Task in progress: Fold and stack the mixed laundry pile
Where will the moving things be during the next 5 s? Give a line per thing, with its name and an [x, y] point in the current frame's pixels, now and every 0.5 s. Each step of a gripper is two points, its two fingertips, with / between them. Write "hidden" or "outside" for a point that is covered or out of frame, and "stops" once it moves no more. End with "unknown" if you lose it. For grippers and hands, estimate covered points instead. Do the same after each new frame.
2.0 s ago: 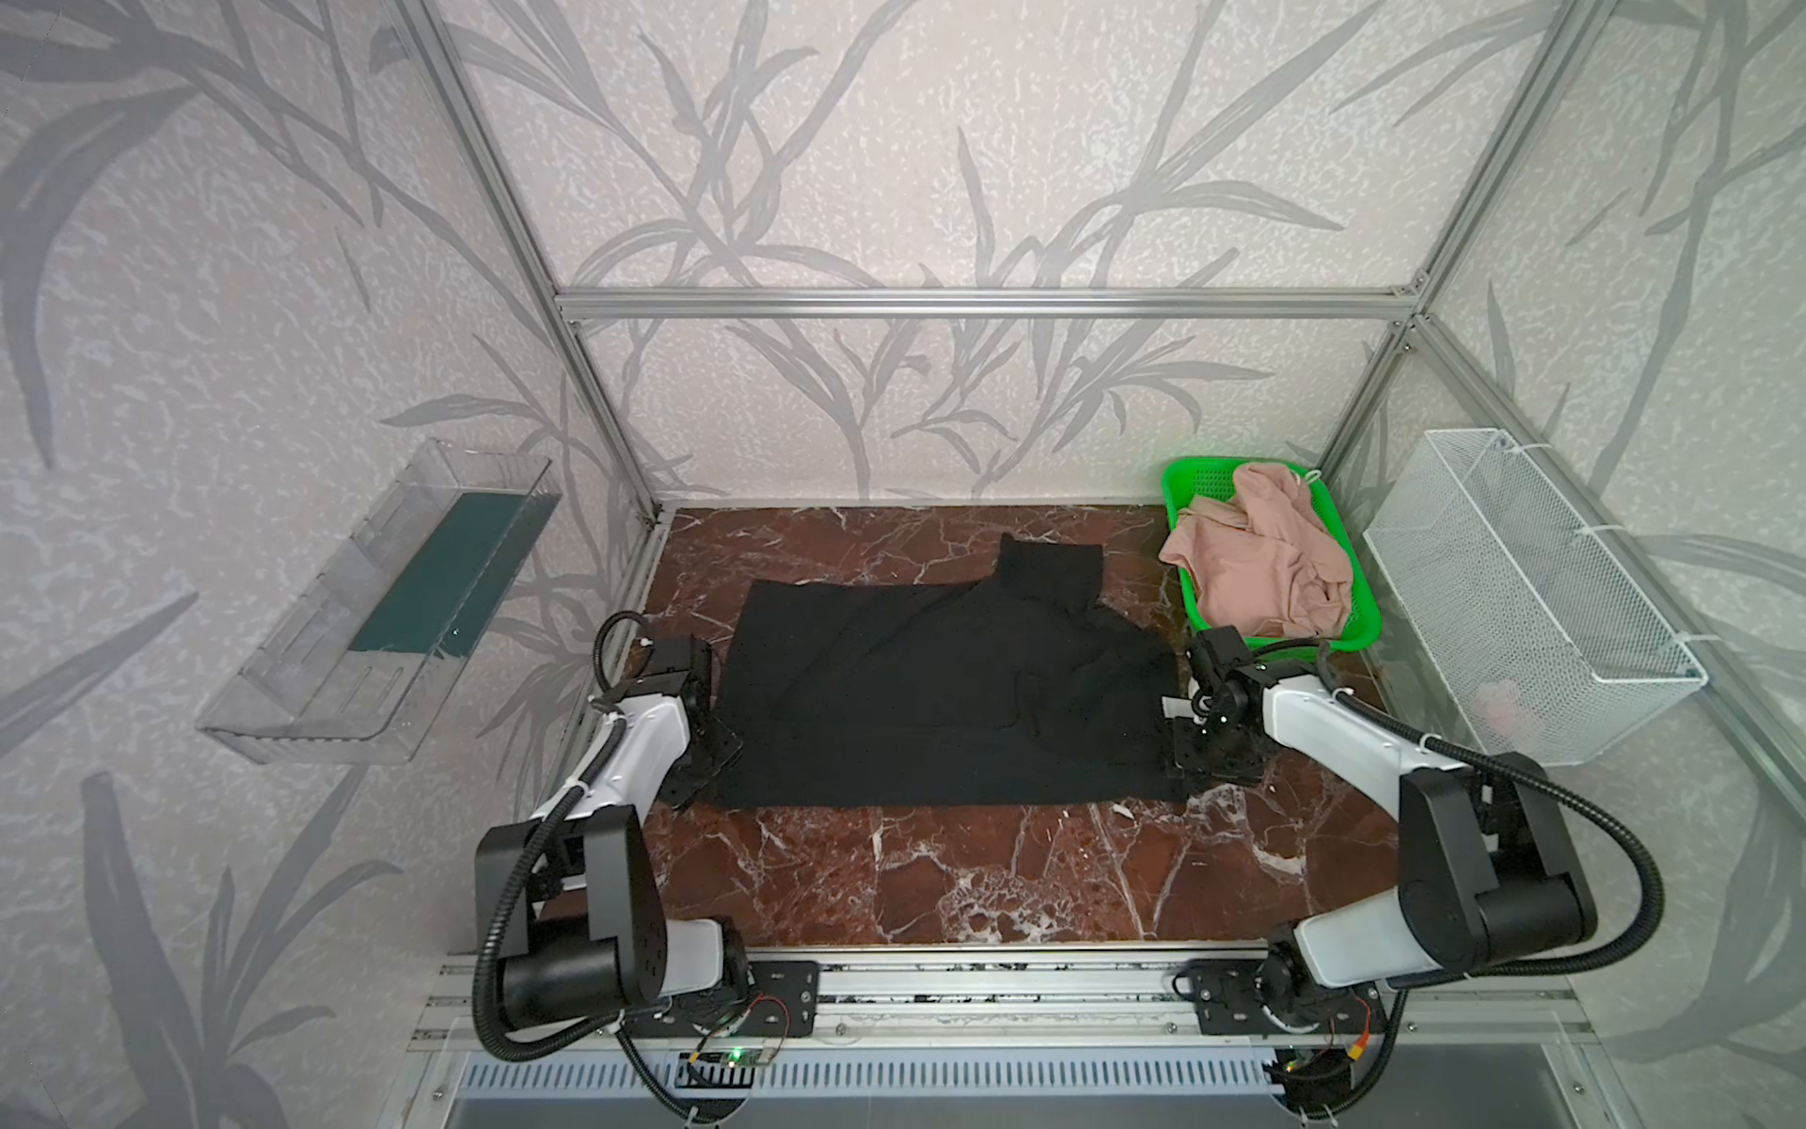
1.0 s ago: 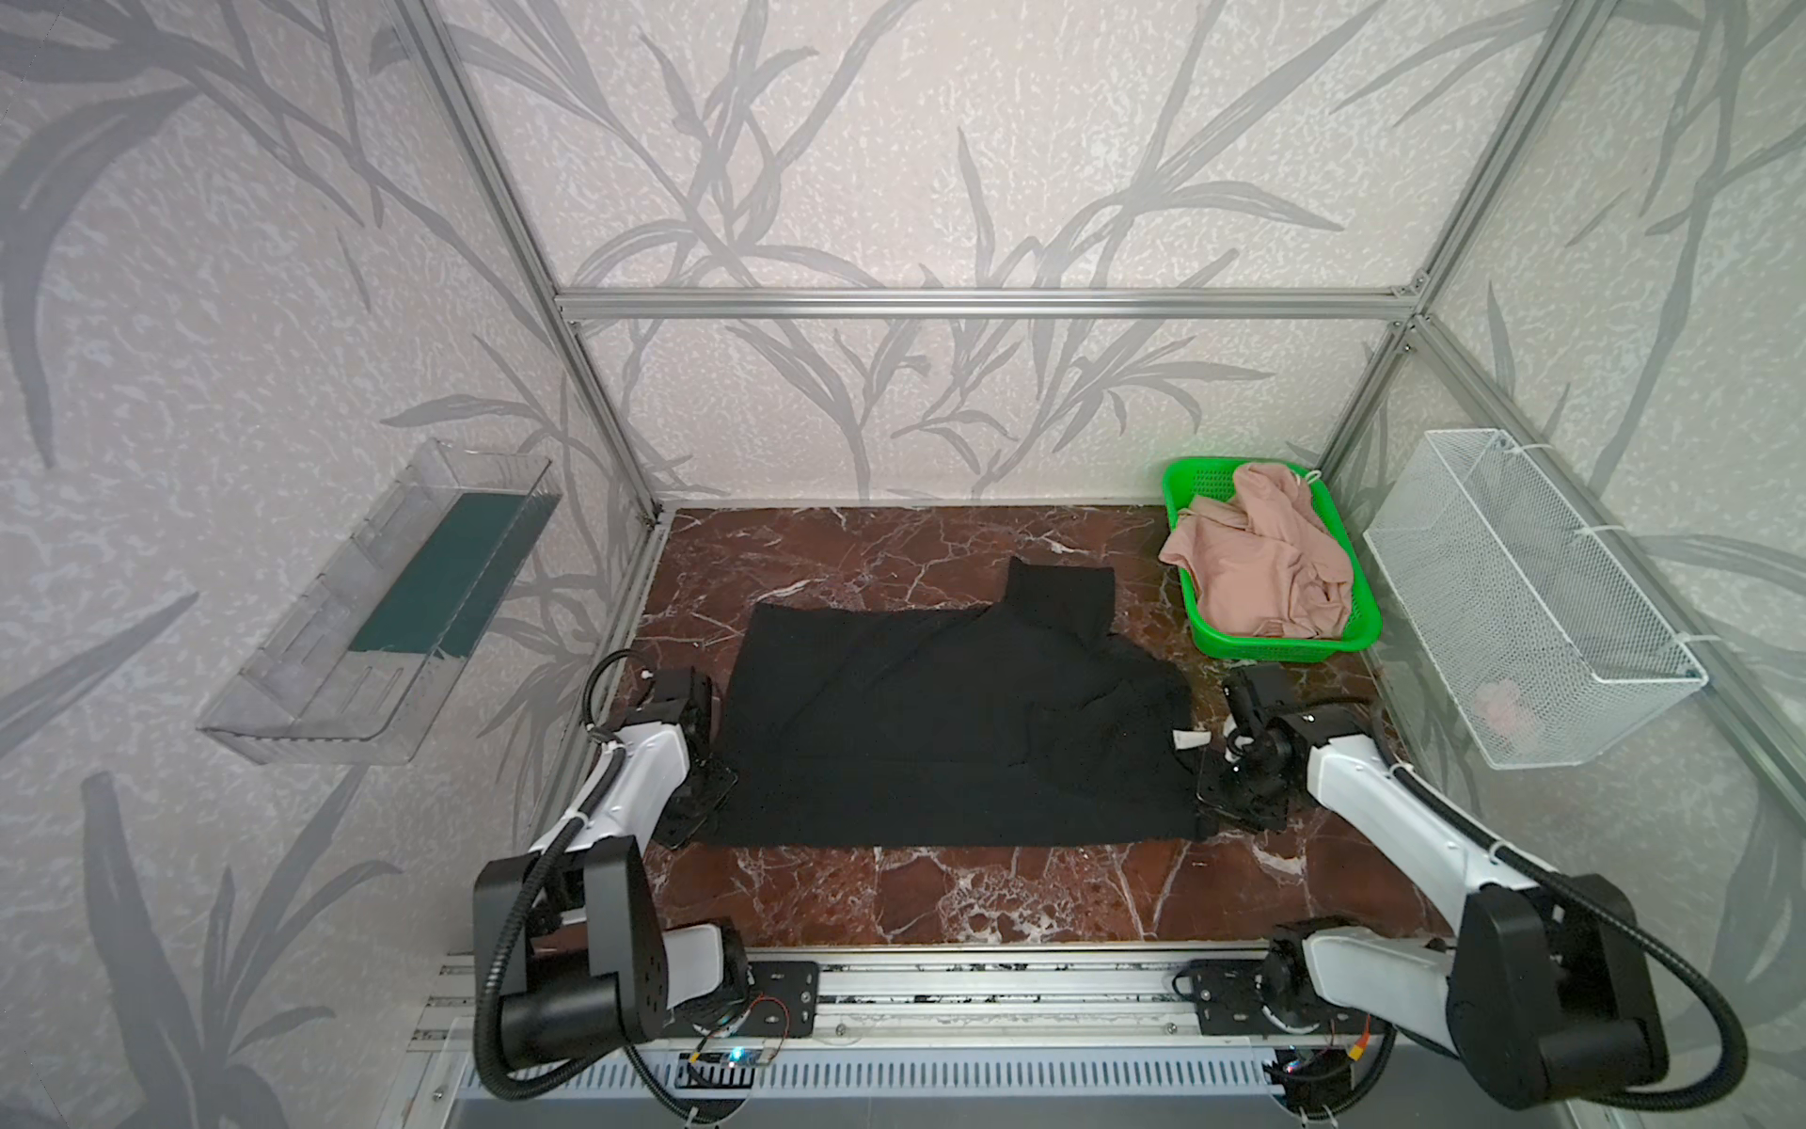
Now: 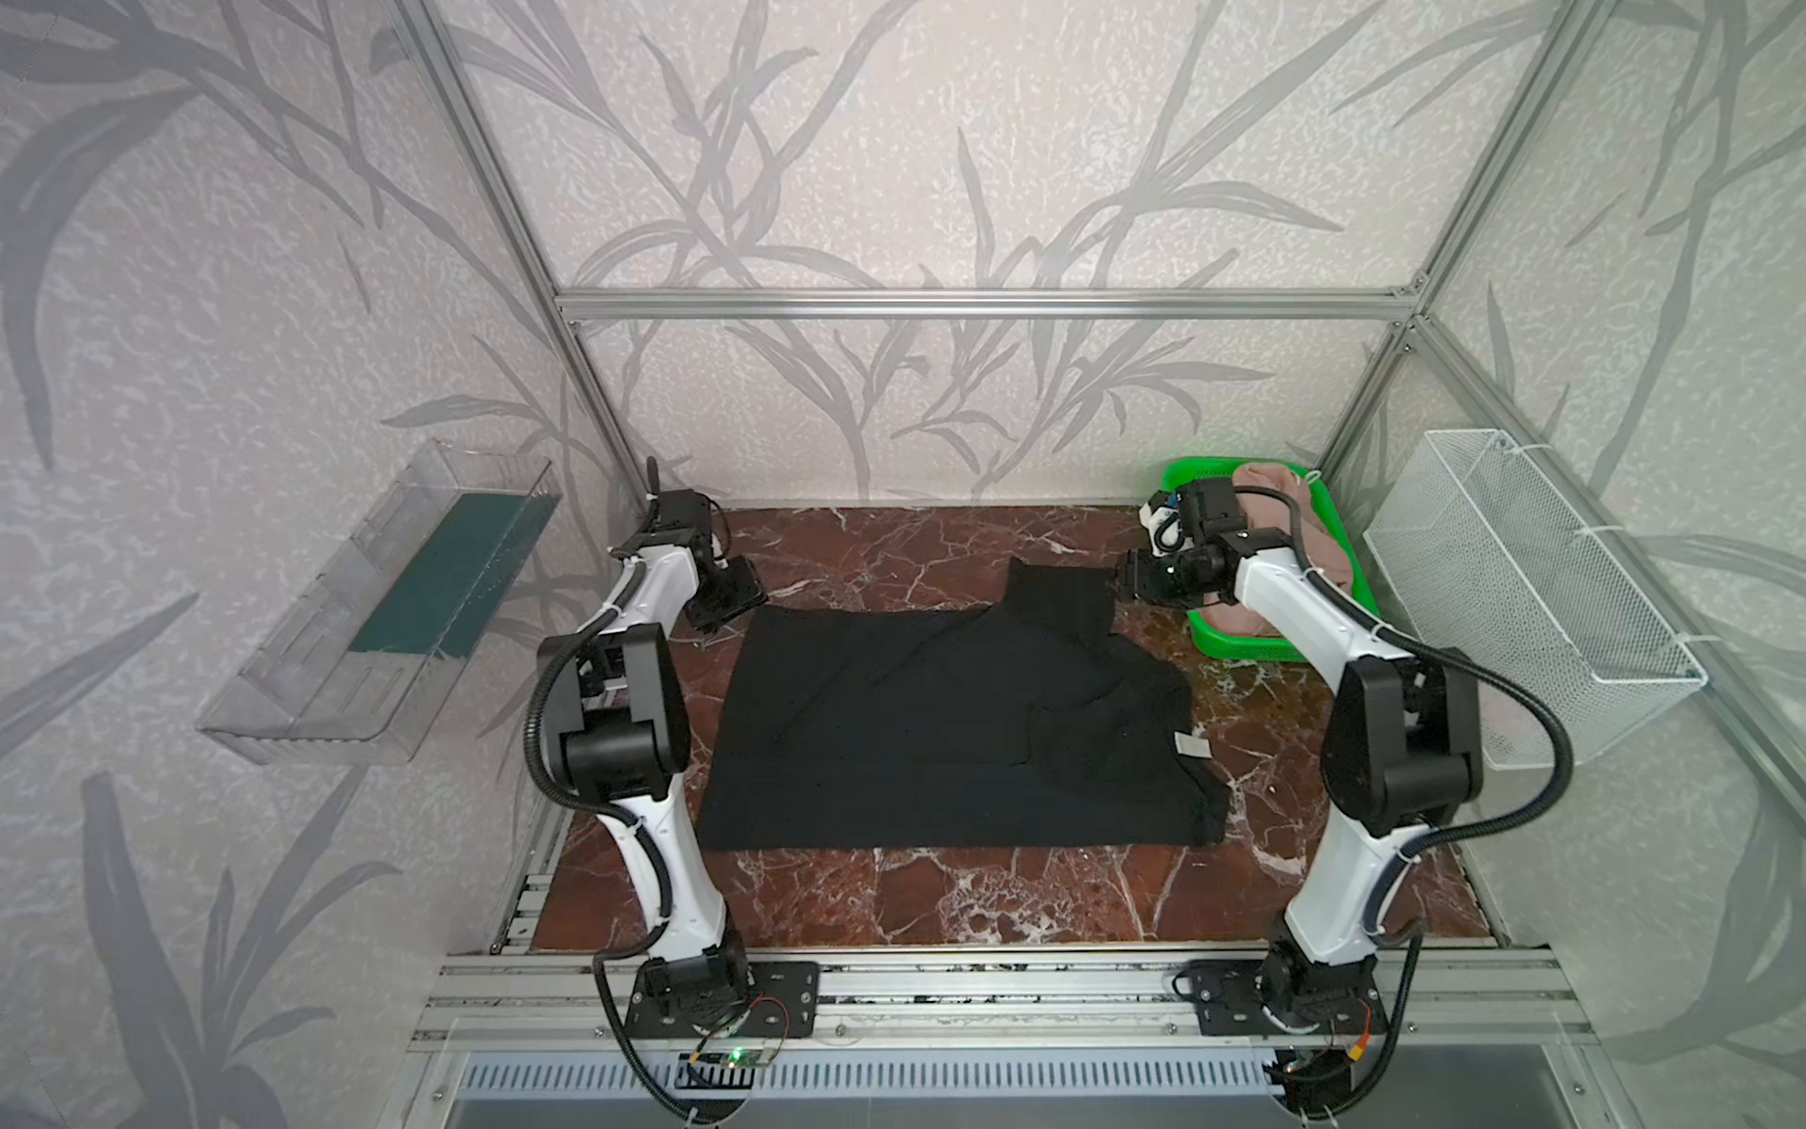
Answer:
robot's left gripper: [734, 613]/[765, 596] [747, 612]/[775, 603] [751, 615]/[775, 609] [756, 616]/[771, 613] [761, 615]/[761, 615] [742, 600]/[742, 600] [741, 615]/[741, 615] [710, 632]/[710, 632] [720, 709]/[720, 709] [715, 728]/[716, 728] [688, 741]/[713, 717]
robot's right gripper: [1108, 585]/[1144, 590] [1082, 567]/[1113, 572] [1083, 575]/[1115, 580] [1083, 572]/[1111, 576] [1082, 573]/[1088, 573] [1080, 533]/[1082, 533] [1051, 500]/[1053, 499] [1076, 573]/[1078, 572] [1102, 681]/[1104, 680] [1112, 734]/[1114, 733] [1108, 765]/[1146, 753]

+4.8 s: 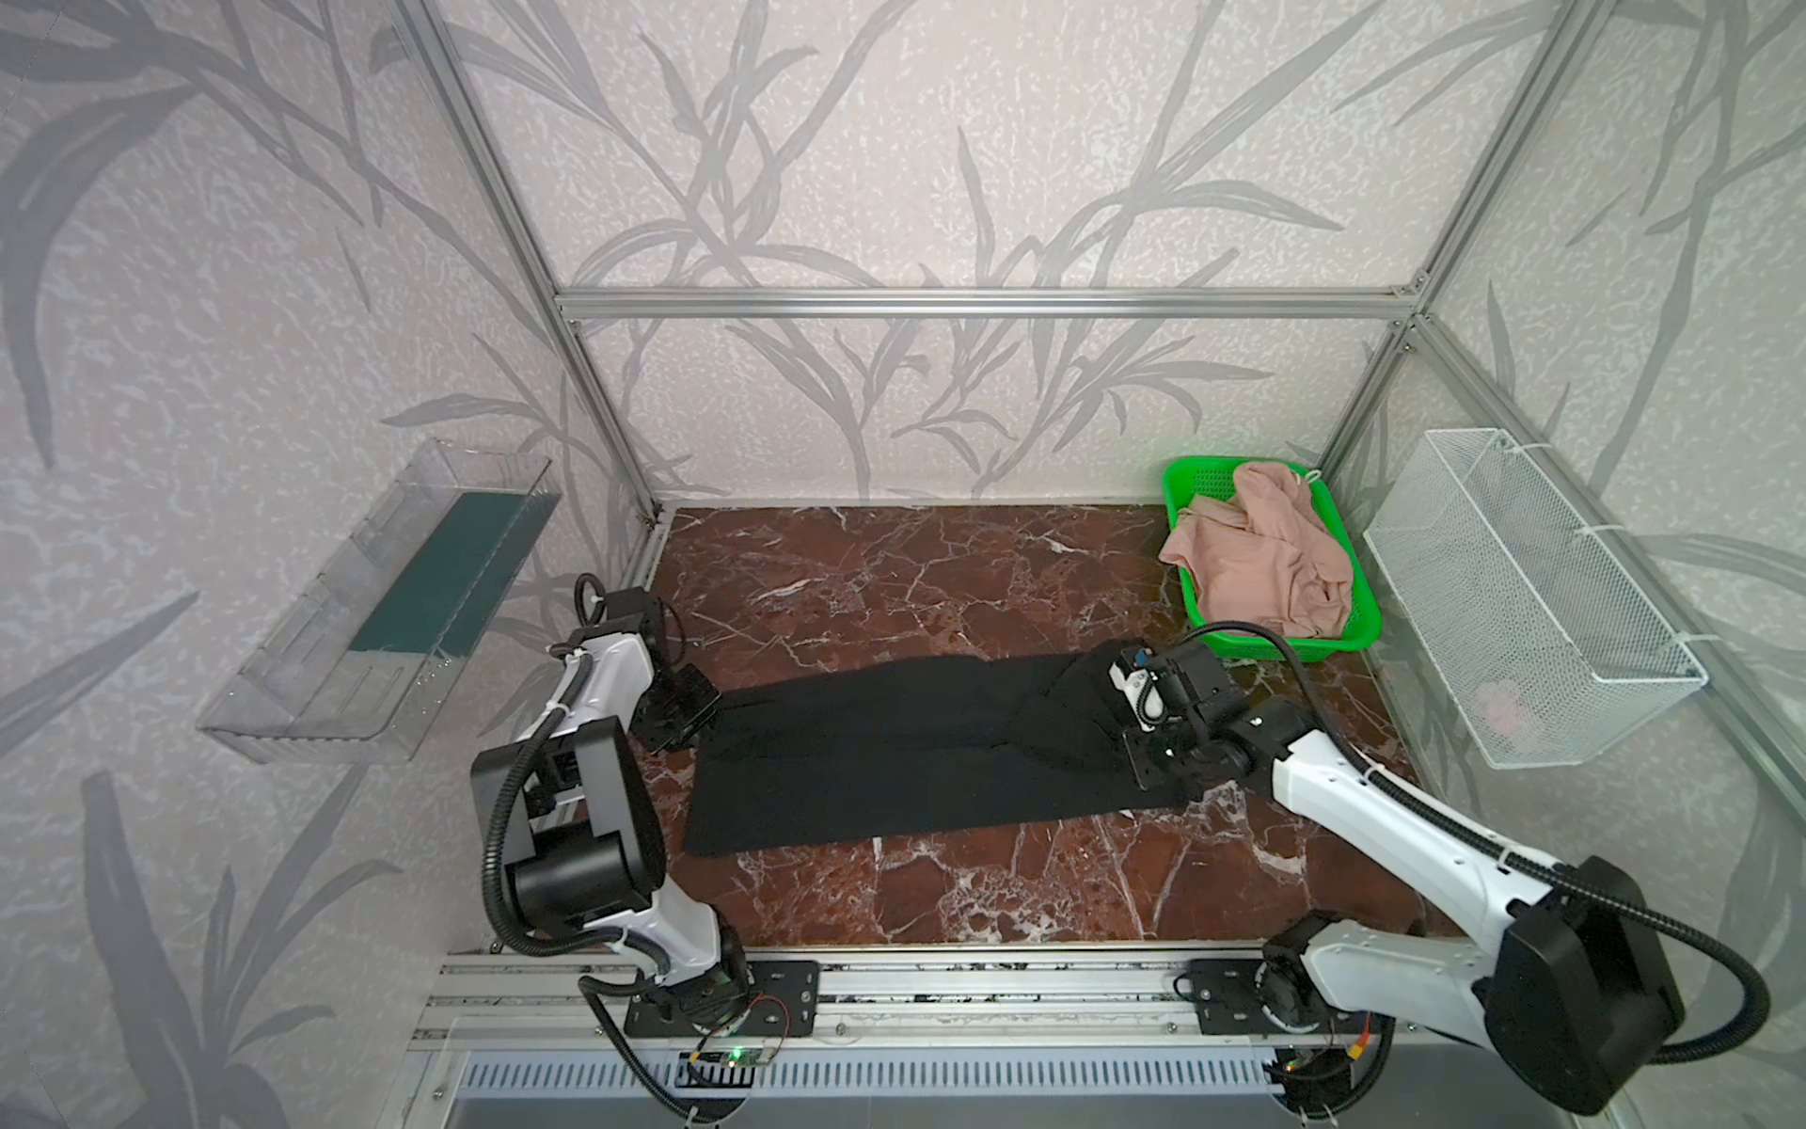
robot's left gripper: [696, 740]/[708, 729] [694, 738]/[720, 712] [699, 734]/[723, 711] [691, 712]/[716, 689] [687, 712]/[713, 690] [681, 718]/[710, 695] [704, 728]/[723, 709] [726, 720]/[726, 720] [717, 664]/[717, 664] [724, 684]/[724, 684] [709, 692]/[733, 678]
robot's right gripper: [1116, 755]/[1133, 750] [1066, 736]/[1103, 722] [1021, 719]/[1046, 707] [1027, 751]/[1029, 750] [1029, 802]/[1053, 793] [1112, 672]/[1138, 674] [1113, 671]/[1118, 671] [1124, 645]/[1126, 645] [1131, 640]/[1133, 640] [1131, 648]/[1133, 648] [1129, 657]/[1140, 657]

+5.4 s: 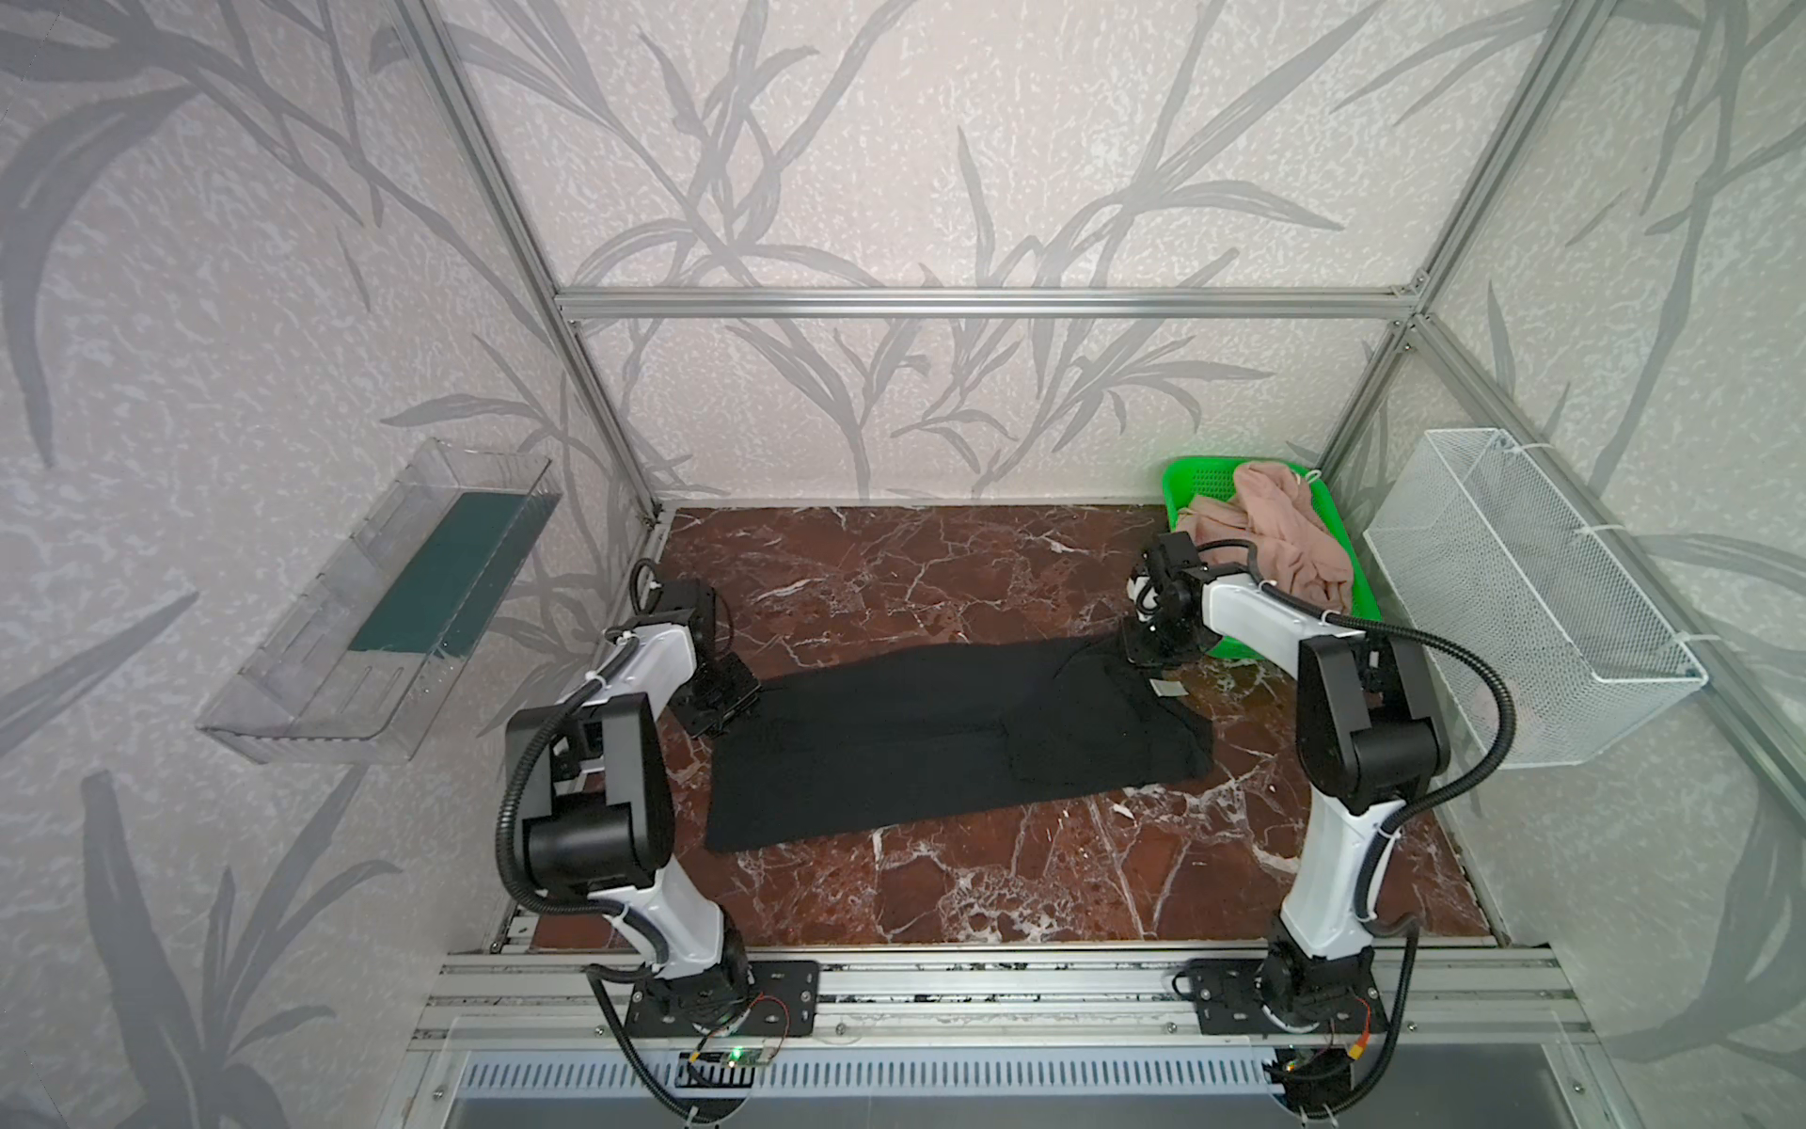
robot's left gripper: [730, 726]/[747, 712] [733, 708]/[746, 692] [738, 707]/[742, 701] [732, 698]/[732, 698] [746, 796]/[758, 783] [707, 716]/[732, 696] [719, 758]/[728, 752] [717, 742]/[717, 742] [701, 739]/[726, 723] [718, 764]/[730, 755] [710, 769]/[724, 760]

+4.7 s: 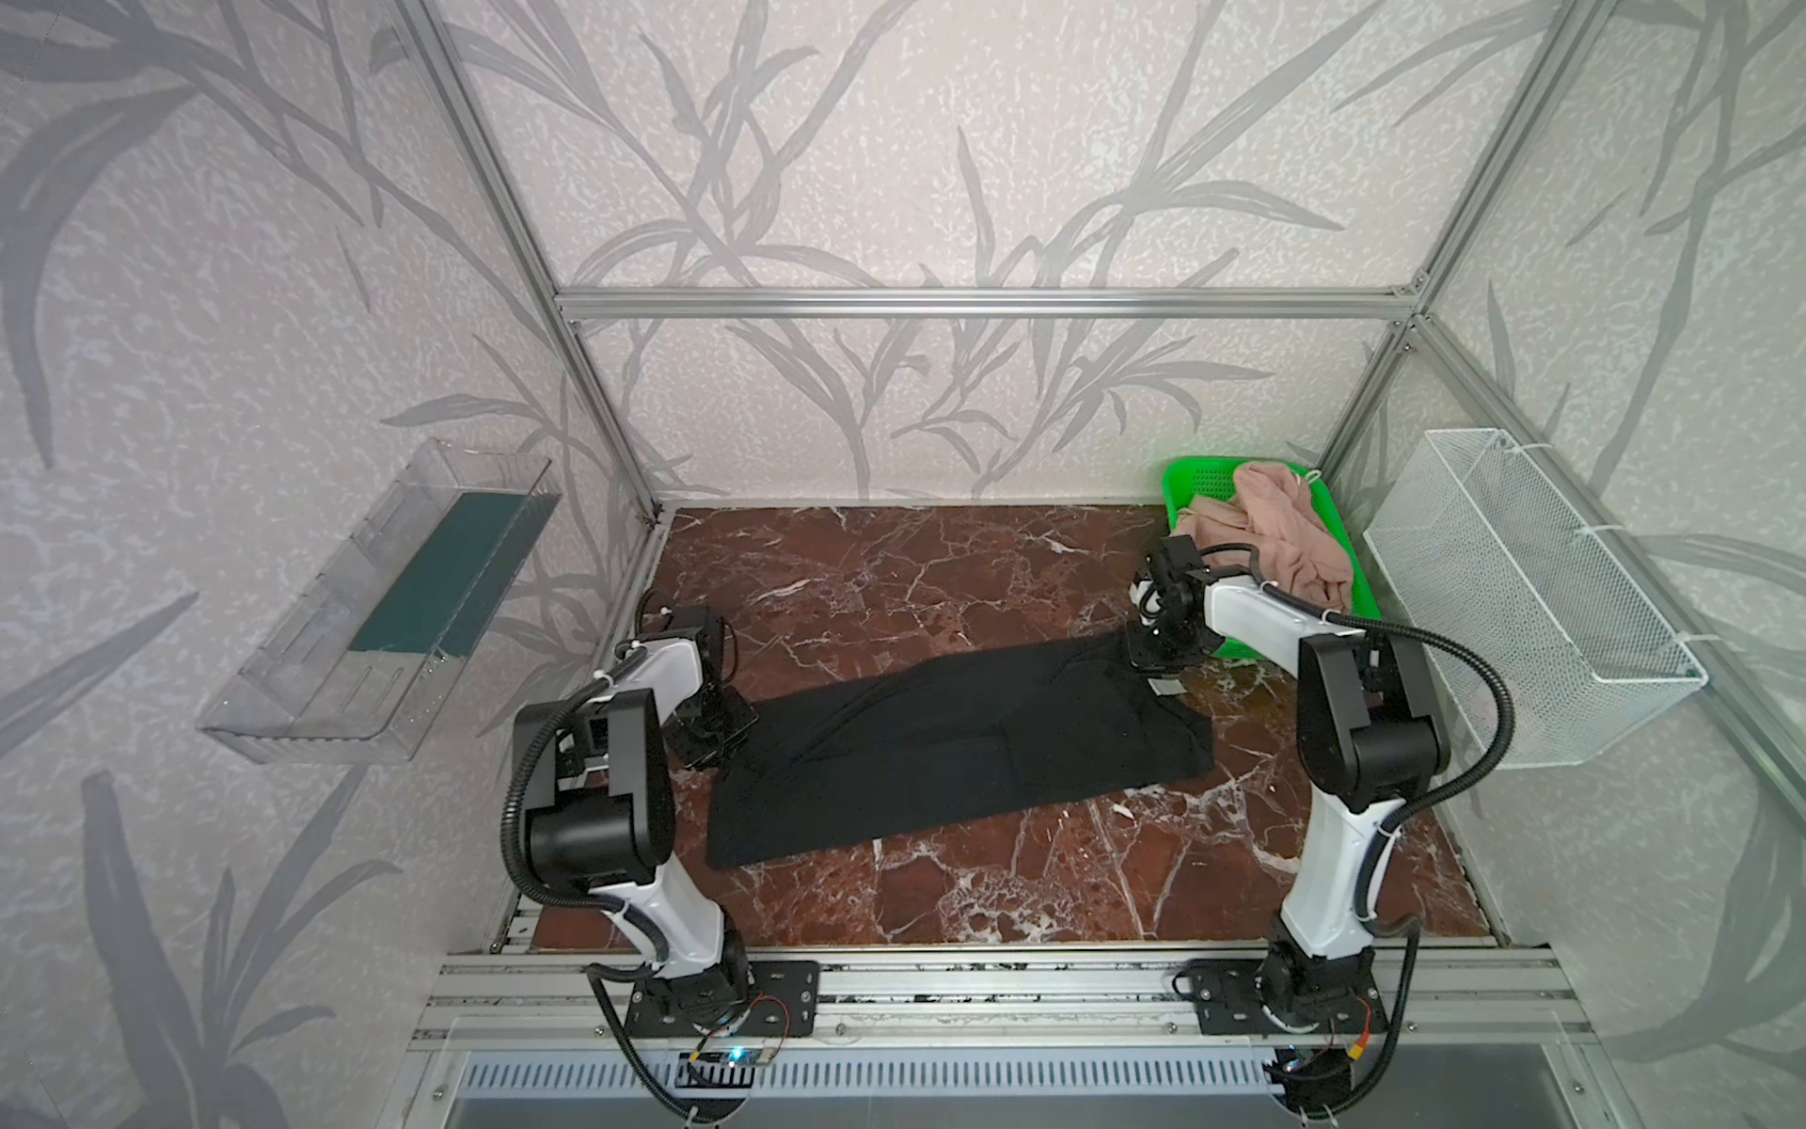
robot's left gripper: [720, 762]/[728, 757] [708, 767]/[721, 758] [722, 773]/[732, 766] [724, 760]/[724, 760] [718, 716]/[718, 716] [721, 723]/[727, 719] [734, 726]/[734, 726] [731, 672]/[731, 672] [705, 716]/[730, 700] [671, 740]/[717, 708] [717, 805]/[741, 785]
robot's right gripper: [1133, 668]/[1142, 668] [1134, 667]/[1144, 667] [1135, 667]/[1145, 667] [1137, 666]/[1146, 666] [1138, 666]/[1147, 667] [1138, 666]/[1147, 666] [1140, 666]/[1149, 666] [1140, 666]/[1149, 666] [1140, 666]/[1151, 666] [1148, 663]/[1185, 664] [1159, 750]/[1200, 757]

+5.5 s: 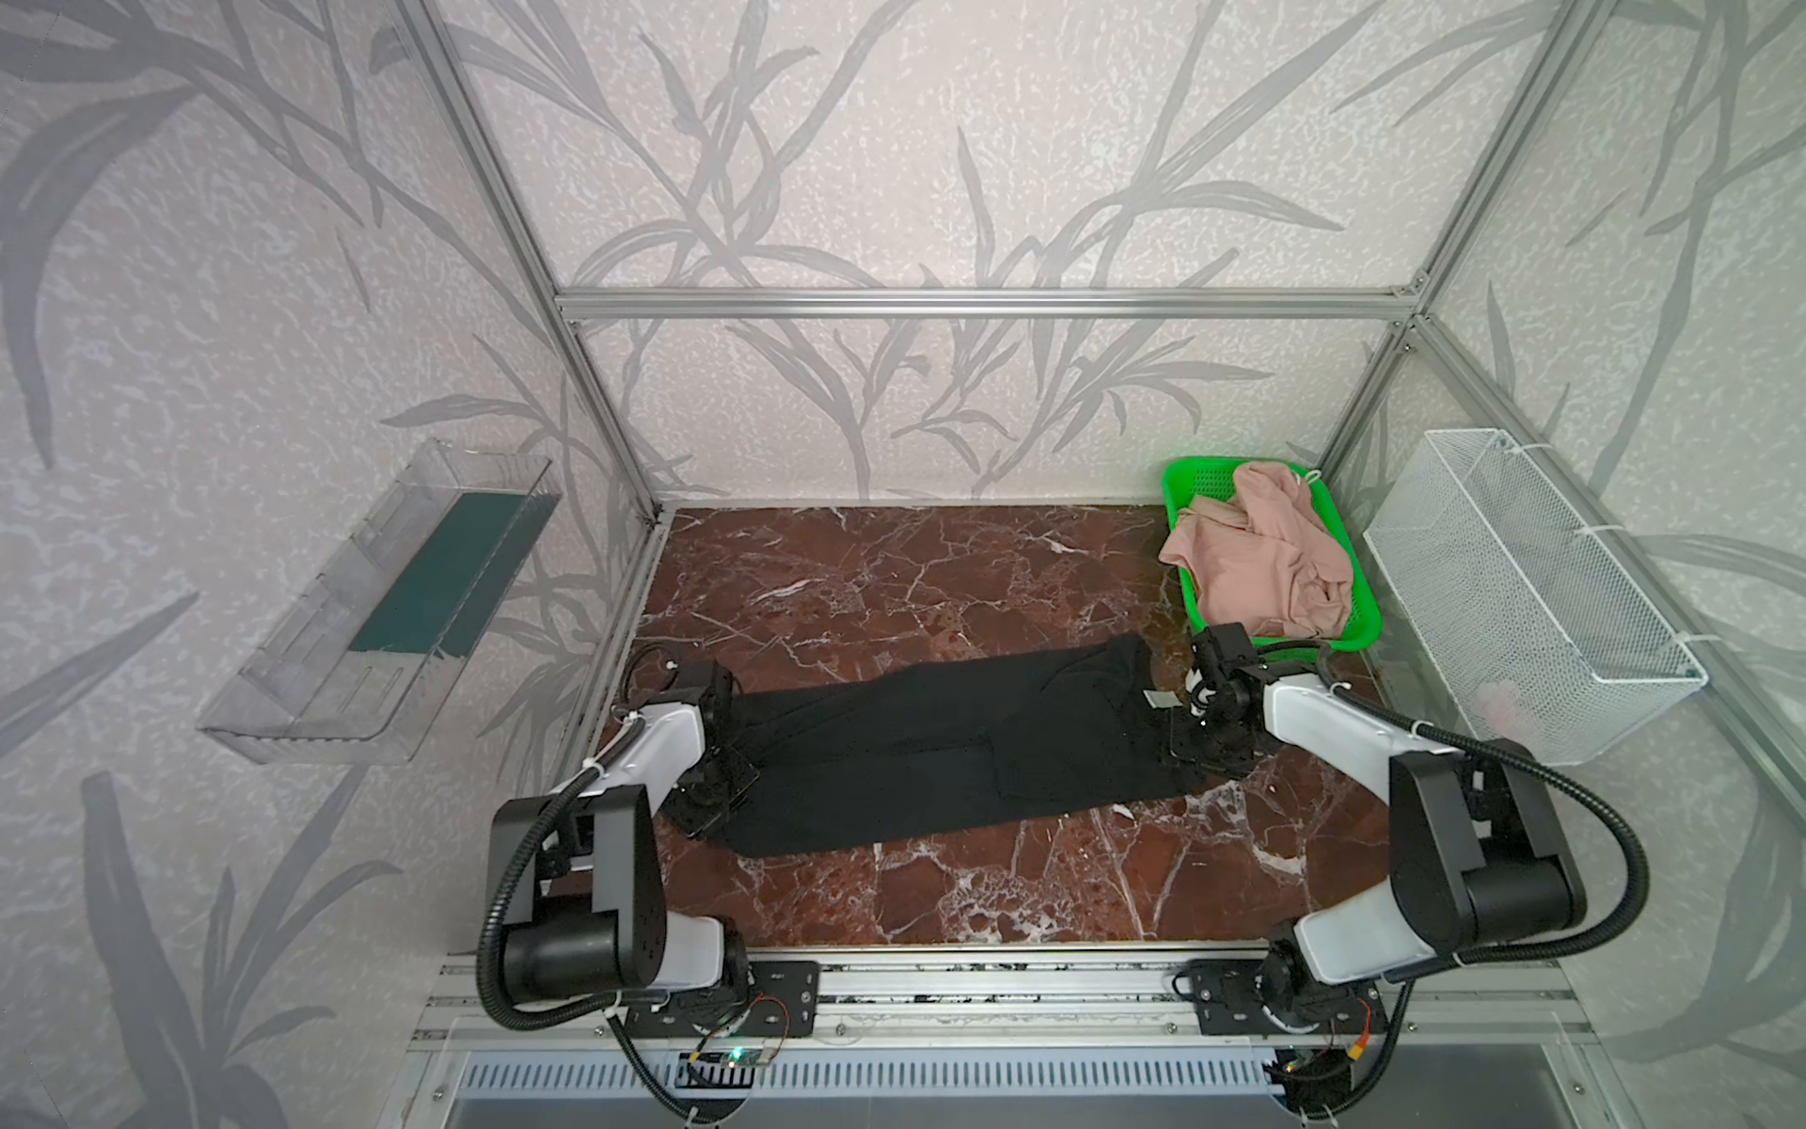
black T-shirt: [948, 745] [946, 746] [943, 748] [933, 735] [916, 714] [903, 697] [903, 697] [875, 675] stops
robot's left gripper: [715, 826]/[721, 820] [684, 793]/[719, 762] [725, 737]/[752, 717] [730, 734]/[755, 711] [711, 729]/[735, 699] [665, 691]/[701, 657] [709, 691]/[770, 662] [721, 692]/[786, 671] [677, 682]/[742, 655] [662, 673]/[726, 645] [668, 669]/[733, 642]
robot's right gripper: [1162, 758]/[1202, 768] [1167, 759]/[1207, 768] [1162, 752]/[1196, 760] [1146, 721]/[1177, 726] [1110, 631]/[1136, 633] [1096, 636]/[1135, 632] [1074, 692]/[1110, 699] [1027, 595]/[1052, 599] [964, 659]/[996, 643] [809, 814]/[828, 787] [847, 816]/[866, 795]

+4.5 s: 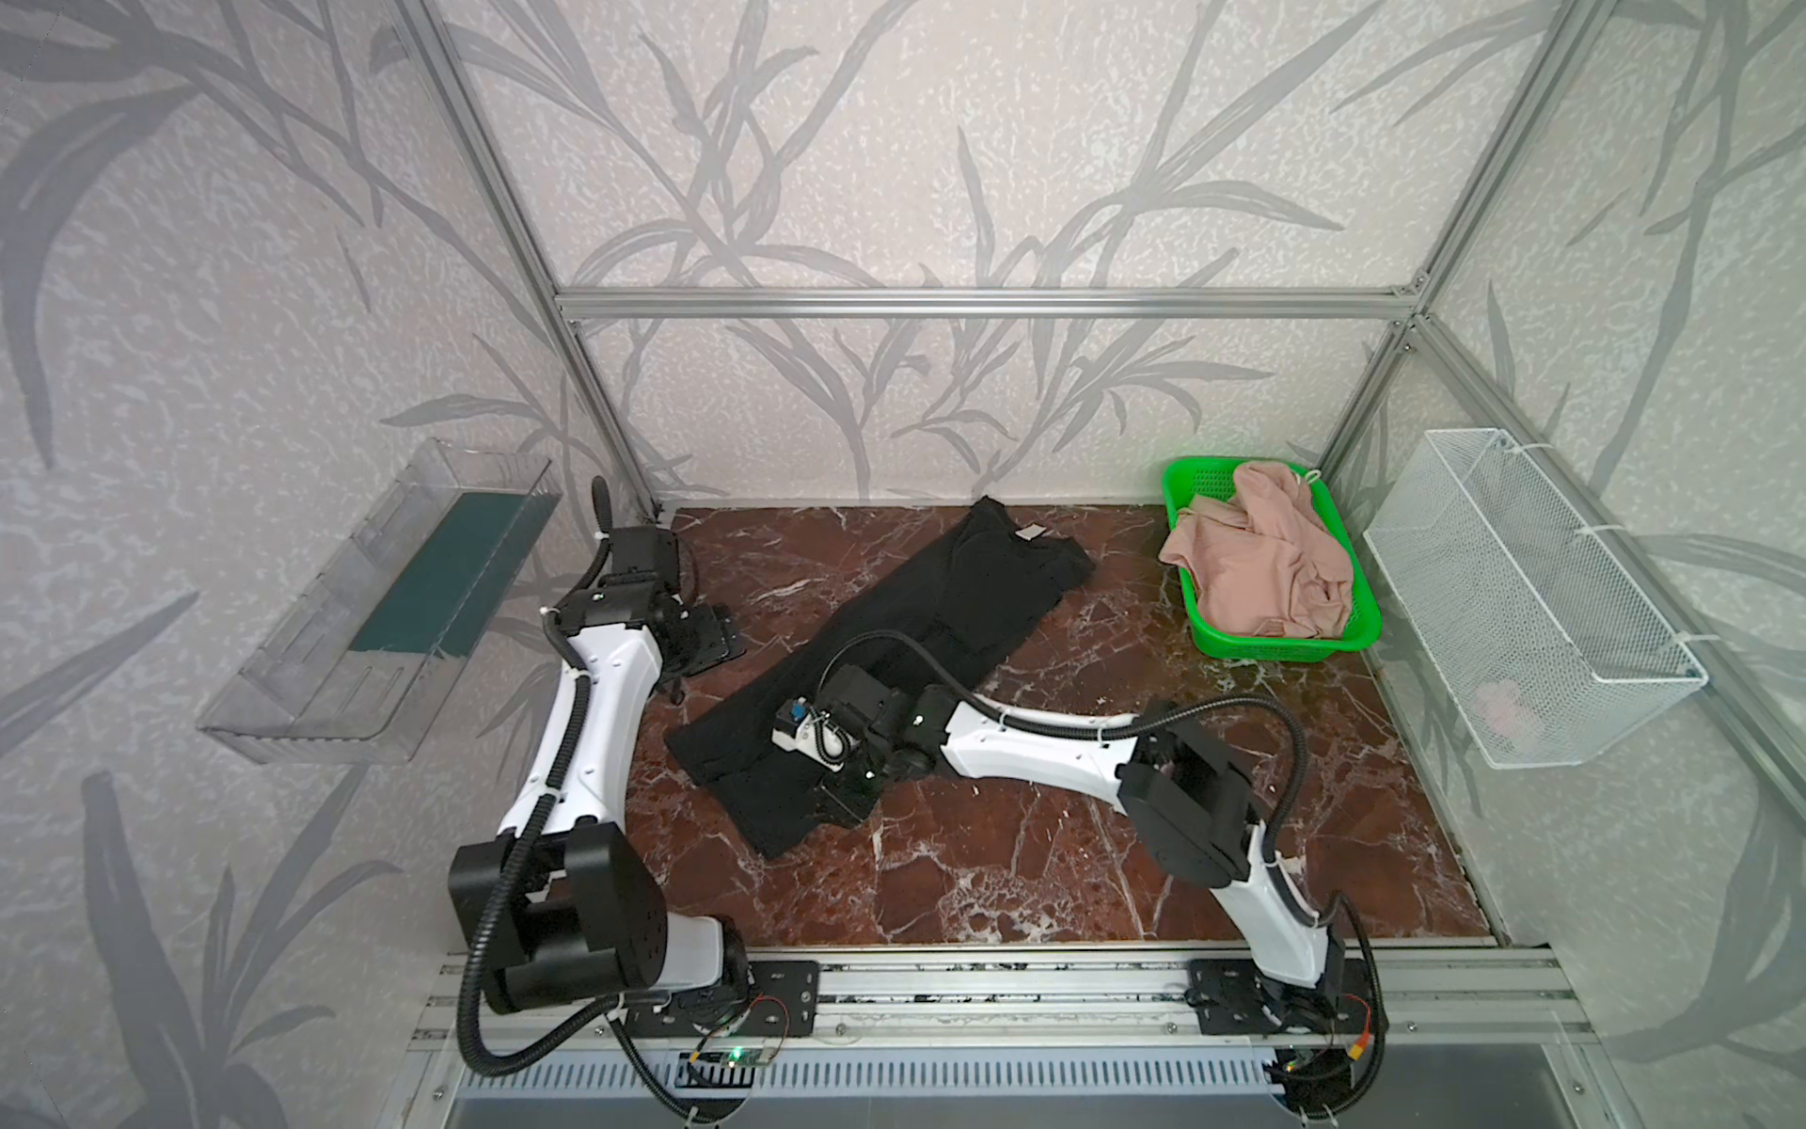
black T-shirt: [878, 675] [883, 680] [985, 697] [996, 699] [1007, 701] [1019, 703] [1019, 707] [1019, 723] [1019, 725] [1014, 689] [1007, 663]
robot's left gripper: [662, 673]/[726, 645] [668, 669]/[733, 642] [743, 682]/[805, 666] [842, 777]/[892, 772] [910, 874]/[951, 876] [949, 886]/[974, 886] [951, 889]/[951, 889] [939, 901]/[939, 901] [944, 892]/[944, 892] [916, 772]/[916, 772] [941, 660]/[941, 660]
robot's right gripper: [809, 814]/[828, 787] [847, 816]/[866, 795] [1031, 799]/[1057, 793] [1106, 817]/[1150, 809] [1110, 885]/[1153, 885] [1101, 878]/[1135, 881] [1112, 880]/[1119, 880] [1128, 891]/[1128, 891] [1143, 865]/[1144, 865] [1119, 776]/[1120, 776] [1081, 674]/[1082, 675]

